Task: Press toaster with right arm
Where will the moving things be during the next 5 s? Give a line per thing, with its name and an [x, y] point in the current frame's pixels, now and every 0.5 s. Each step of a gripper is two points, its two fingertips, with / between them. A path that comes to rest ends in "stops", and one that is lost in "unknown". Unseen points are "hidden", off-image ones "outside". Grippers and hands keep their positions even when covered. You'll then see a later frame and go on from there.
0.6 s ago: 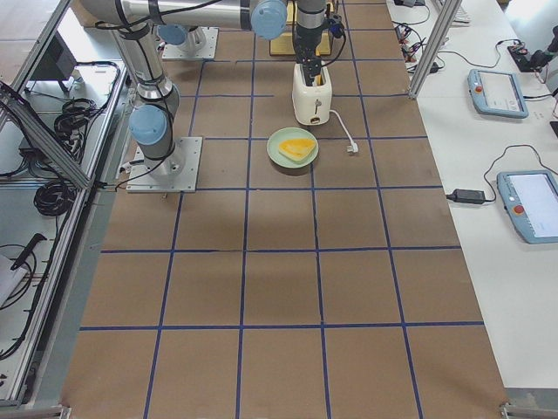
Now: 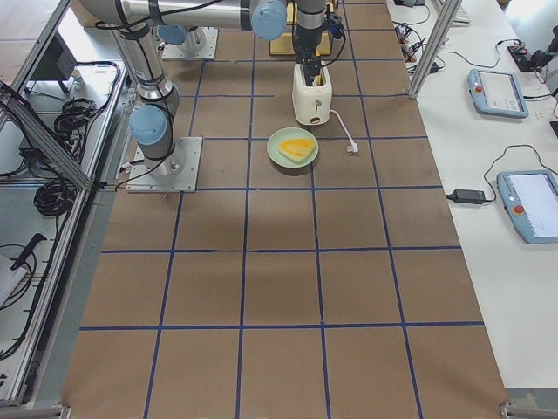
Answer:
toaster lever: [318, 103] [318, 103] [318, 103] [318, 103] [318, 104] [317, 108] [317, 113] [316, 115] [316, 117] [317, 112] [318, 104]
black robot gripper: [309, 86]/[312, 80] [309, 89]/[315, 87] [310, 93]/[318, 93] [311, 97]/[319, 100] [315, 103]/[317, 104] [316, 107]/[319, 107] [316, 112]/[318, 112] [315, 115]/[318, 115] [315, 116]/[318, 117] [315, 113]/[320, 114] [315, 100]/[322, 103]

